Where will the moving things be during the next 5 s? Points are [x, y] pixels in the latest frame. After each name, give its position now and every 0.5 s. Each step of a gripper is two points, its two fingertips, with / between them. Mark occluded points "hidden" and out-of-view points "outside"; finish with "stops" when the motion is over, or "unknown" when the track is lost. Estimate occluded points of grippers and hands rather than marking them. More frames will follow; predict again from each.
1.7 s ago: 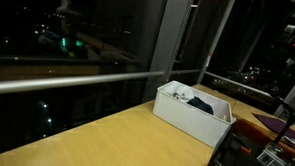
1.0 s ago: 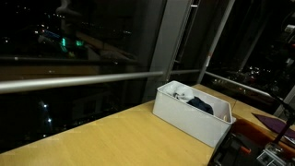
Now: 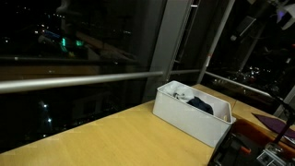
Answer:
white towel: [179, 93] [179, 93] [179, 93] [179, 93] [179, 94] [181, 93] [190, 79] [203, 54] [219, 22] [209, 4] hidden
navy blue shirt: [199, 106] [199, 106] [199, 106] [199, 106] [199, 107] [199, 107] [197, 100] [197, 90] [207, 80] [220, 78] [209, 79]
brown plush animal: hidden hidden hidden hidden hidden hidden [177, 94] [173, 89] hidden hidden hidden
gripper: [229, 49]/[227, 47] [207, 58]/[202, 58] [194, 69]/[188, 69] [184, 84]/[178, 85] [182, 101]/[176, 102] [184, 99]/[181, 100] [193, 80]/[191, 79] [204, 53]/[204, 52] [230, 7]/[234, 4] outside outside

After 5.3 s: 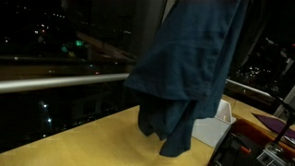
white towel: hidden [174, 7] [185, 22] [171, 84] [146, 146] stops
navy blue shirt: [187, 74] [179, 78] [165, 103] [135, 143] [113, 151] stops
pink and orange cloth: hidden hidden hidden hidden hidden hidden hidden hidden [200, 110] [198, 106] [196, 101]
gripper: outside outside [195, 2]/outside [192, 15]/[199, 6] [195, 26]/[200, 21] [201, 63]/[203, 66] [203, 86]/[203, 91] [194, 101]/[193, 107] [191, 110]/[190, 116] [190, 111]/[190, 113] [191, 108]/[191, 108]

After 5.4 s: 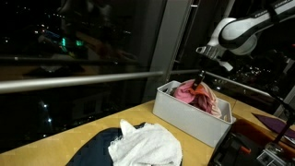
pale peach cloth: [203, 99] [197, 68] [192, 42] [175, 45] [172, 57] [160, 91] [143, 133] [138, 144] stops
pink and orange cloth: [194, 96] [198, 64] [203, 30] [194, 22] [186, 32] [155, 82] [116, 145] [106, 162] stops
brown plush animal: [177, 95] [183, 100] stops
gripper: [193, 89]/[193, 90] [201, 53]/[201, 53] [203, 9]/[204, 9] outside [183, 4]/[185, 3] [181, 19]/[185, 13] [191, 35]/[194, 32] [198, 54]/[198, 56] [189, 71]/[188, 75] [181, 81]/[180, 85] [178, 92]/[177, 96]

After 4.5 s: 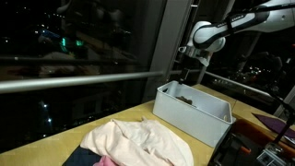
brown plush animal: [184, 101] [184, 101] [184, 101] [184, 93] [184, 86] [184, 72] [182, 56] [177, 68] [176, 114] [176, 156] [176, 156]
gripper: [181, 80]/[180, 84] [178, 91]/[177, 95] [175, 100]/[174, 105] [172, 105]/[171, 108] [176, 96]/[175, 97] [180, 71]/[180, 71] [178, 49]/[178, 49] [170, 59]/[170, 59] [174, 88]/[175, 94] [198, 90]/[200, 97] [210, 90]/[209, 95]

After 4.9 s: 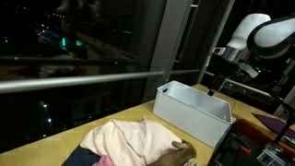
lavender patterned shirt: hidden hidden hidden hidden hidden hidden [189, 100] [193, 88] [198, 68] [199, 61] [188, 78]
plush radish with green leaves: hidden hidden hidden hidden hidden hidden [199, 101] [209, 76] [224, 42] [254, 12] [253, 23]
gripper: [209, 89]/[209, 95] [203, 96]/[201, 102] [195, 106]/[192, 112] [188, 110]/[185, 115] [185, 112]/[182, 116] [184, 113]/[183, 115] [189, 101]/[189, 101] [198, 75]/[198, 75] [206, 43]/[206, 43] outside [206, 2]/[206, 2]

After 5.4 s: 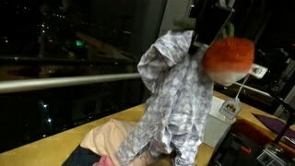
lavender patterned shirt: [174, 101] [150, 143] [148, 146] stops
plush radish with green leaves: [224, 55] [183, 138] [180, 143] stops
gripper: [187, 53]/[188, 55] [191, 60]/[196, 66] [211, 44]/[215, 47] [213, 53]/[215, 54] [197, 67]/[197, 68] [186, 78]/[186, 80] [178, 92]/[177, 94] [175, 101]/[174, 104] [172, 107]/[171, 112] [168, 106]/[168, 110] [169, 107]/[168, 108]

